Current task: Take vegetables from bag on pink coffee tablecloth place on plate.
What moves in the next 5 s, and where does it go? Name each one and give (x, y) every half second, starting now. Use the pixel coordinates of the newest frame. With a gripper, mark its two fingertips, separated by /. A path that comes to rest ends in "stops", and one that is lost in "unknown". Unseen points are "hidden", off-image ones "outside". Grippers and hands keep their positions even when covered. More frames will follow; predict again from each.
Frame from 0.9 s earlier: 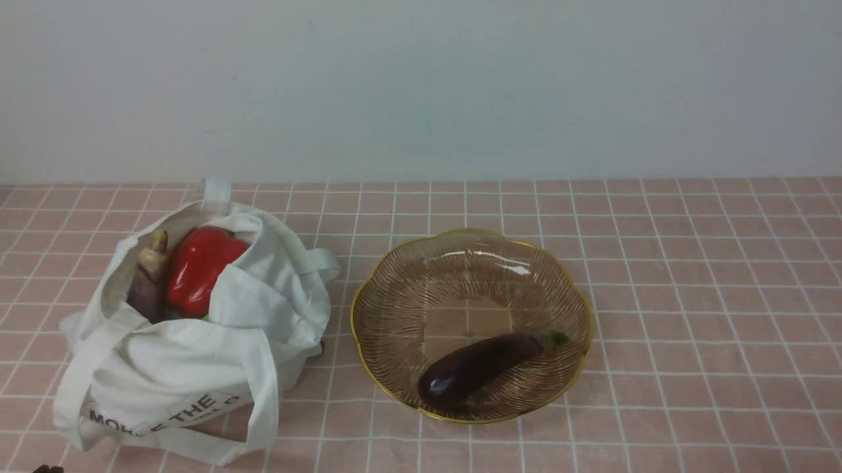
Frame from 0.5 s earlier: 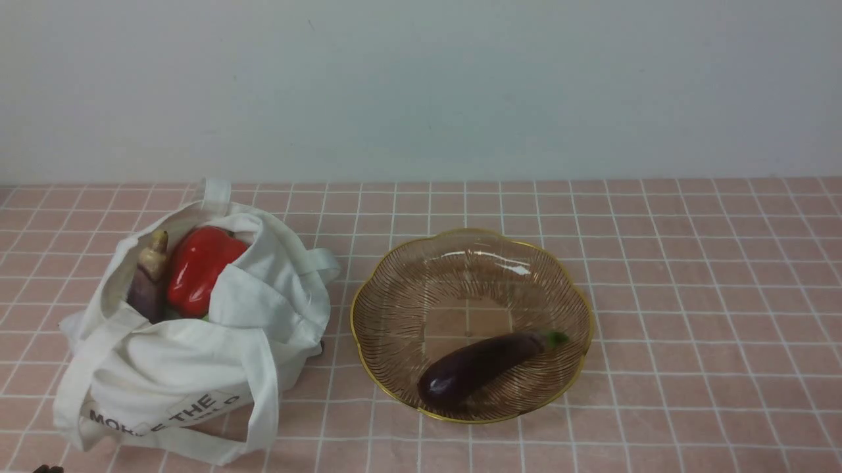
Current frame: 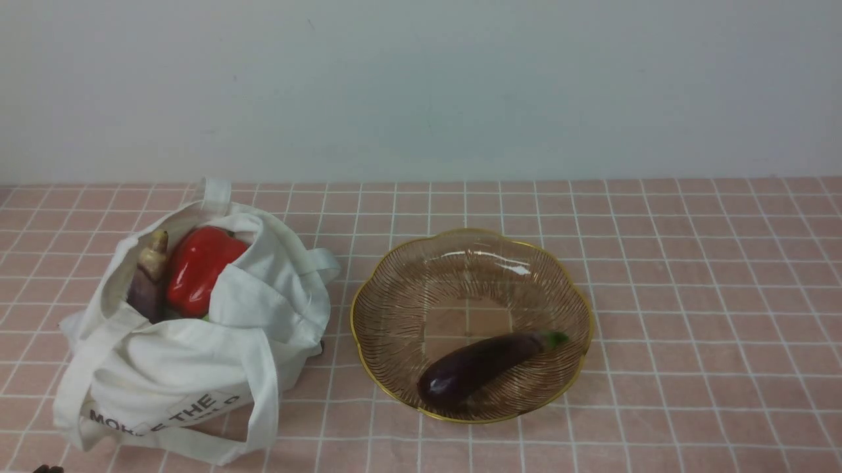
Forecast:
dark purple eggplant with pale stem: (146, 282) (146, 282) (146, 282) (146, 282) (146, 282) (146, 282) (146, 282) (147, 288) (141, 288) (218, 290) (316, 292)
robot's left gripper: outside (50, 435)/(50, 435) outside (143, 246)/(143, 246) (146, 243)/(150, 244) (141, 239)/(188, 250) (141, 221)/(188, 234) (164, 248)/(207, 259) (175, 247)/(182, 249) (159, 144)/(168, 146) (333, 68)/(341, 71)

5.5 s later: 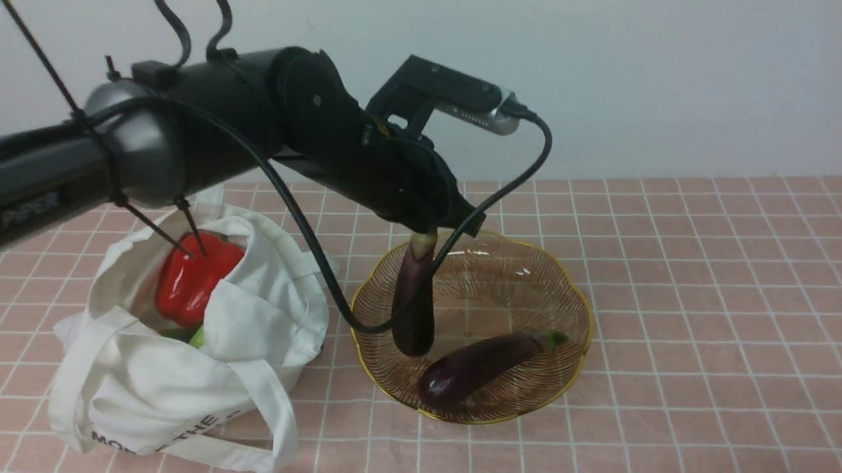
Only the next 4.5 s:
dark purple eggplant with pale stem: (414, 294) (424, 298) (443, 317) (455, 330) stops
robot's left gripper: (452, 214)/(458, 217) (437, 219)/(475, 238) (339, 86)/(340, 87) (120, 195)/(120, 195) (39, 312)/(39, 312) (16, 360)/(16, 360) outside stops

